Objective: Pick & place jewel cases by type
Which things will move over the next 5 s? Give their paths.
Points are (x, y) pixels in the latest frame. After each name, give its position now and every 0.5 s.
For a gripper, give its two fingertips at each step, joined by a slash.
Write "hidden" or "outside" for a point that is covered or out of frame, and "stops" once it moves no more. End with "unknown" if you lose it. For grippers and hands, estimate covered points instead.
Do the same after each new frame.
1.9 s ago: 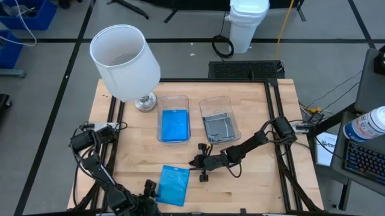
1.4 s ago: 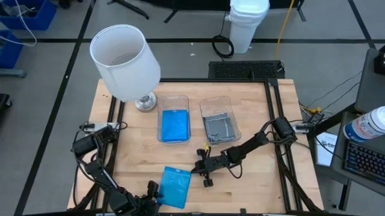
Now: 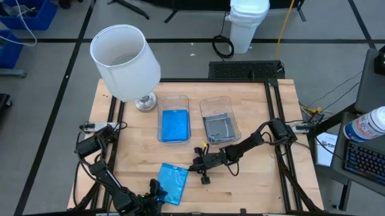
blue plastic pouch: (171, 184) (170, 177) (169, 171) (166, 169) (169, 177) (180, 158) (173, 135) (167, 128) (174, 128) stops
robot's left gripper: (168, 185)/(167, 193) (168, 179)/(167, 183) (166, 180)/(166, 182) (162, 178)/(162, 180) (164, 187)/(163, 189) (177, 171)/(177, 173) (166, 136)/(166, 138) (166, 132)/(166, 134) (173, 130)/(173, 132) (173, 129)/(173, 131) (172, 137)/(172, 143)
robot's right gripper: (189, 176)/(189, 176) (188, 184)/(188, 184) (186, 184)/(186, 184) (190, 193)/(190, 193) (193, 192)/(193, 192) (195, 192)/(195, 192) (197, 197)/(197, 197) stops

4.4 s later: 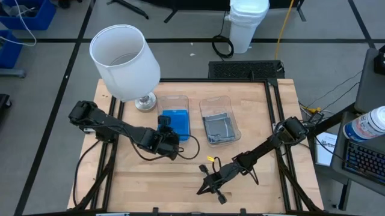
robot's left gripper: (172, 128)/(172, 130) (172, 137)/(172, 141) (175, 140)/(174, 147) (152, 176)/(152, 177) (148, 169)/(148, 169) (163, 151)/(163, 151) (149, 141)/(149, 141) (142, 132)/(142, 132) (147, 136)/(147, 136) (146, 137)/(146, 139) (146, 137)/(146, 139)
robot's right gripper: (196, 194)/(196, 194) (196, 194)/(196, 194) (196, 194)/(196, 194) (197, 196)/(197, 196) (196, 195)/(196, 195) (203, 164)/(203, 164) (238, 139)/(238, 139) stops

